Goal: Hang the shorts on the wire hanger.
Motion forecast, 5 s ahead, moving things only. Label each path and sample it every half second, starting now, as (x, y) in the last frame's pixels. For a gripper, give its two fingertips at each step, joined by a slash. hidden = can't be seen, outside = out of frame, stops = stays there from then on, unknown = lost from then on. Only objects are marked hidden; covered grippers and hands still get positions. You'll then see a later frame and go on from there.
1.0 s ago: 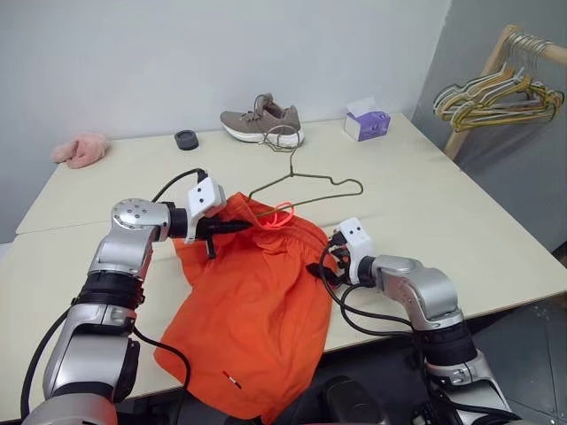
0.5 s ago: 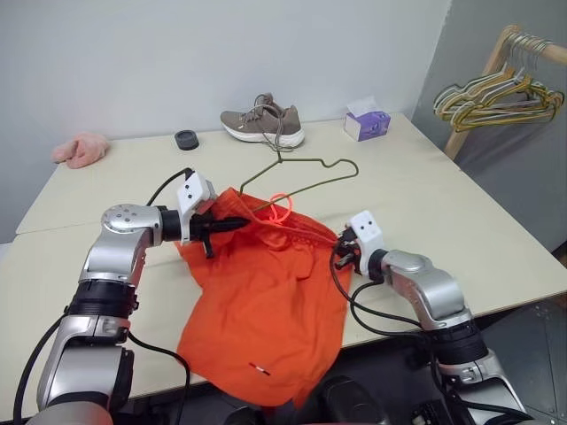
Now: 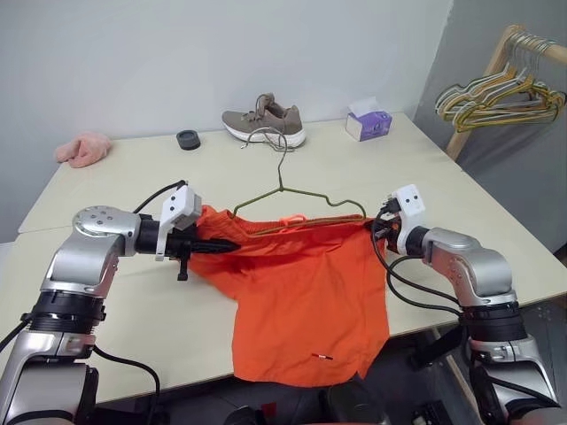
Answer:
orange shorts: (299, 291) (298, 292) (297, 293) (299, 295) (301, 298) (302, 299) (305, 301) (309, 302) (328, 296) (386, 291) (474, 279)
olive green wire hanger: (291, 196) (284, 195) (283, 208) (289, 218) (295, 228) (299, 232) (302, 230) (305, 229) (343, 224) (438, 228) hidden
left gripper: (241, 247)/(238, 243) (234, 240)/(231, 237) (230, 246)/(228, 243) (238, 252)/(236, 249) (247, 257)/(244, 254) (251, 259)/(248, 253) (256, 257)/(249, 244) (260, 255)/(250, 235) (249, 230)/(229, 200) (290, 232)/(280, 200) (359, 245)/(354, 203)
right gripper: (363, 226)/(367, 223) (363, 228)/(367, 226) (363, 231)/(367, 228) (357, 241)/(361, 239) (351, 251)/(355, 250) (354, 256)/(358, 254) (349, 255)/(353, 253) (345, 254)/(348, 252) (374, 255)/(377, 252) (448, 275)/(452, 271) outside

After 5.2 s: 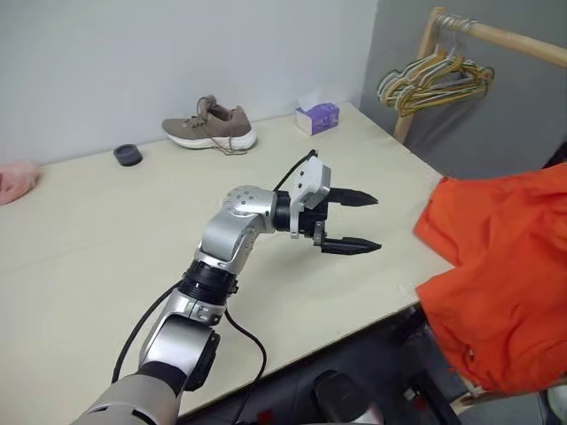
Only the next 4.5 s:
orange shorts: (512, 271) (546, 245) (551, 241) (553, 246) (556, 264) (561, 284) (561, 287) hidden hidden hidden
left gripper: (382, 246)/(378, 201) (403, 237)/(396, 189) (411, 239)/(403, 189) (430, 224)/(416, 174) (434, 220)/(420, 169) (434, 221)/(420, 170) (434, 222)/(420, 171) (381, 214)/(359, 175) (298, 204)/(262, 186) (231, 196)/(185, 194)

